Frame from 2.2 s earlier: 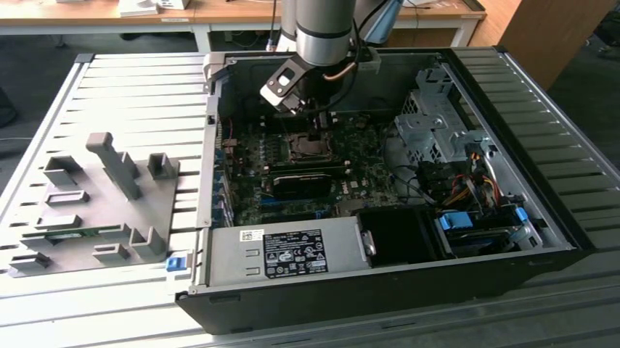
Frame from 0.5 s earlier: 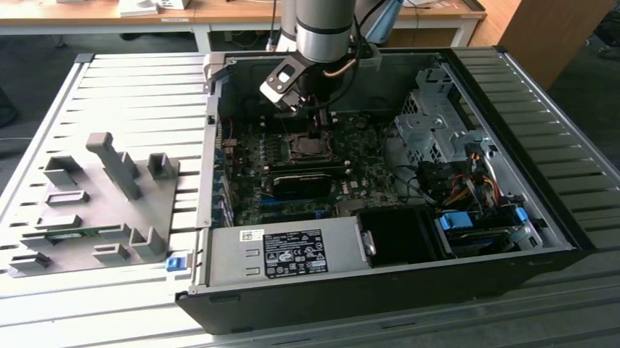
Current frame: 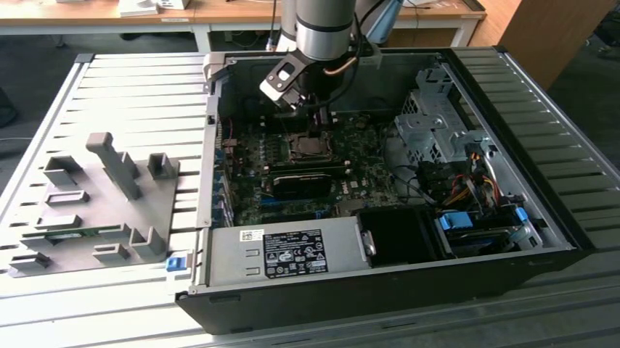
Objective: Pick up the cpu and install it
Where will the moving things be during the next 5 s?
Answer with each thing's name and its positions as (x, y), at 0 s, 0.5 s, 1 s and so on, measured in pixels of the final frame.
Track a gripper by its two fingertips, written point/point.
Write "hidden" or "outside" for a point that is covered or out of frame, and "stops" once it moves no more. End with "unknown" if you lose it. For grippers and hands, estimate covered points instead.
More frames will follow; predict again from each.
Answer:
gripper: (316, 140)/(316, 140) (316, 139)/(316, 139) (316, 138)/(316, 138) (316, 138)/(316, 137) (316, 136)/(316, 135) (317, 131)/(316, 131) (317, 126)/(317, 126) stops

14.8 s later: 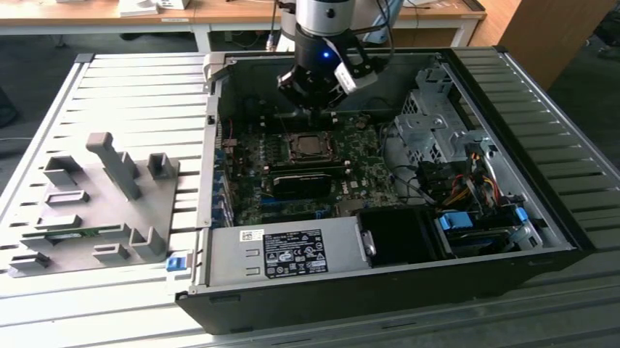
gripper: (315, 128)/(315, 128) (312, 128)/(312, 128) (304, 129)/(304, 129) (296, 130)/(295, 131) (289, 131)/(289, 131) (285, 130)/(285, 131) (282, 129)/(282, 129) (278, 128)/(277, 128) (274, 127)/(274, 127) stops

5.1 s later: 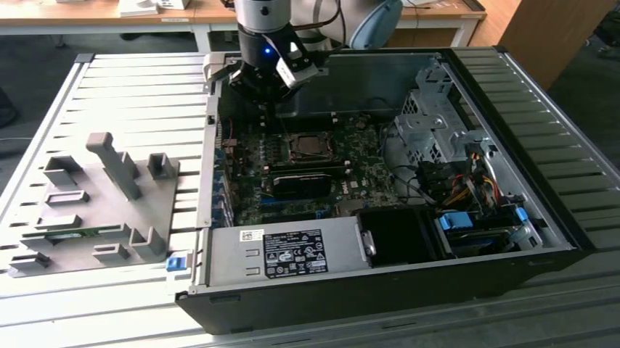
thin metal CPU socket lever: (284, 125) (284, 125) (284, 125) (284, 125) (290, 125) (296, 126) (302, 126) stops
gripper: (273, 123)/(272, 123) (273, 122)/(272, 122) (273, 121)/(273, 121) (276, 121)/(276, 121) (280, 121)/(280, 121) (285, 120)/(284, 120) (290, 120)/(289, 120) (294, 120)/(293, 120) stops

